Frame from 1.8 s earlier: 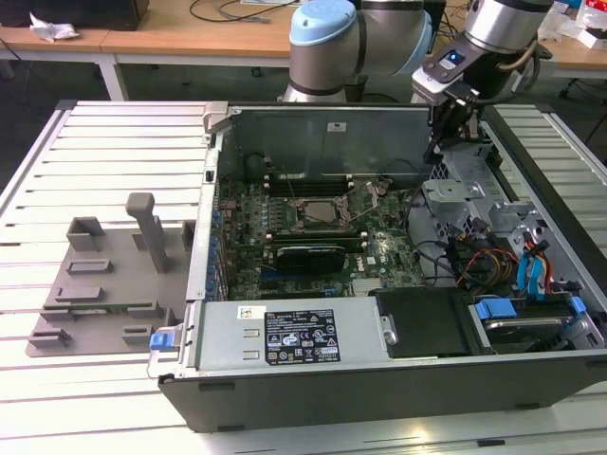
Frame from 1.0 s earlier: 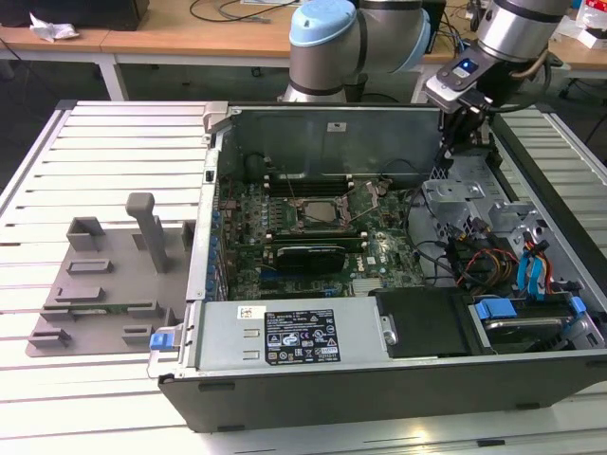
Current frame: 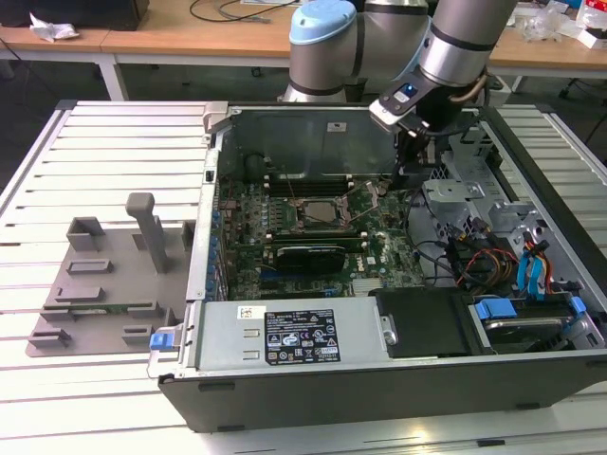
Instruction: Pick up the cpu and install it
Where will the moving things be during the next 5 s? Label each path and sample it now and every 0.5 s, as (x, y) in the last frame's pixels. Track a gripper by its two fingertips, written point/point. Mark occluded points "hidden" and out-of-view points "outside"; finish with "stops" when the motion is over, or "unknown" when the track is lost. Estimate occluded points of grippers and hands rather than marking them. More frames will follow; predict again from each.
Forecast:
metal CPU socket retention plate: (360, 202) (360, 202) (360, 202) (360, 202) (359, 200) (357, 199) (350, 197) (346, 196) stops
gripper: (396, 187)/(396, 187) (391, 192)/(391, 191) (385, 197)/(385, 197) (380, 198)/(380, 198) (375, 198)/(375, 198) (371, 199)/(371, 198) (368, 199)/(368, 198) (365, 199)/(365, 198) (362, 199)/(362, 199) (359, 199)/(359, 199) (356, 199)/(356, 199)

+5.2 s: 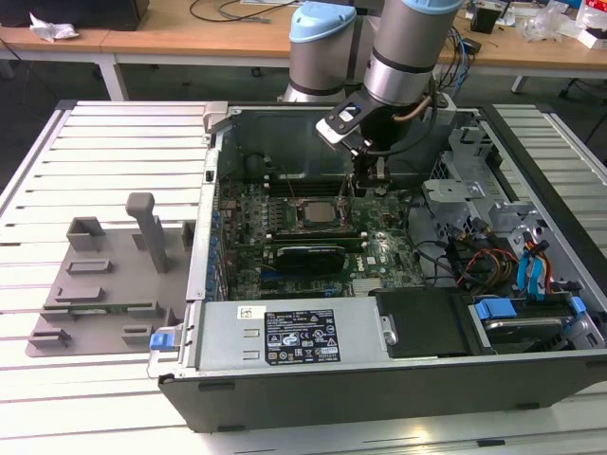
metal CPU socket retention plate: (344, 196) (340, 196) (320, 211) stops
gripper: (355, 199)/(355, 199) (350, 199)/(350, 199) (345, 200)/(345, 199) (341, 200)/(341, 200) (337, 201)/(337, 200) (334, 201)/(334, 201) (333, 203)/(333, 203) (327, 207)/(327, 206) (321, 208)/(321, 208) (320, 210)/(320, 210) (315, 212)/(315, 212)

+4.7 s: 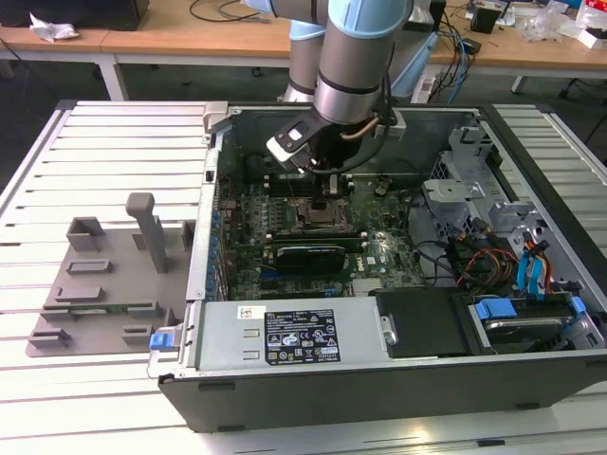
gripper: (319, 211)/(319, 211) (313, 213)/(313, 213) (309, 215)/(309, 215) (308, 217)/(308, 216) (316, 216)/(316, 216) (322, 210)/(322, 210) (324, 199)/(324, 198) (324, 191)/(324, 191) stops

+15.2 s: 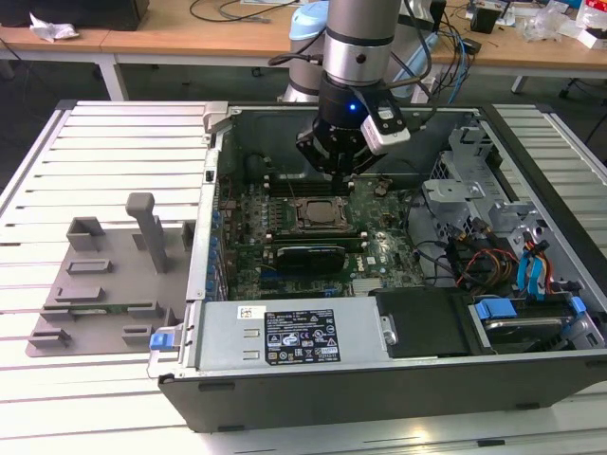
gripper: (334, 198)/(334, 198) (334, 198)/(334, 198) (334, 193)/(333, 193) (327, 193)/(327, 193) (325, 193)/(324, 193) (321, 193)/(320, 193) (318, 193)/(318, 193) (316, 193)/(315, 193) (306, 193)/(306, 193) (296, 192)/(295, 193) (288, 193)/(288, 193)

